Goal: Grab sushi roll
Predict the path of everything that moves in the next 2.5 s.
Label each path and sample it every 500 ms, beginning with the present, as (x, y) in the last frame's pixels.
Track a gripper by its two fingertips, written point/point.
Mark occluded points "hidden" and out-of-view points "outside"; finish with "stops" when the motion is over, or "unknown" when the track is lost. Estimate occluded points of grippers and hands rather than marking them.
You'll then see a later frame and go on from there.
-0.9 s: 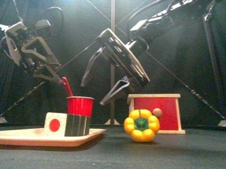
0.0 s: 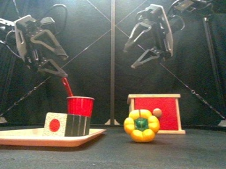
left gripper: (67, 58)/(67, 76) (72, 56)/(73, 67) (77, 54)/(79, 57) (81, 61)/(79, 62) (83, 81)/(70, 87) (77, 108)/(58, 110)
right gripper: (125, 51)/(133, 67) (138, 50)/(144, 66) (151, 49)/(156, 65) (160, 50)/(164, 65) (164, 52)/(168, 68) (164, 52)/(168, 68)

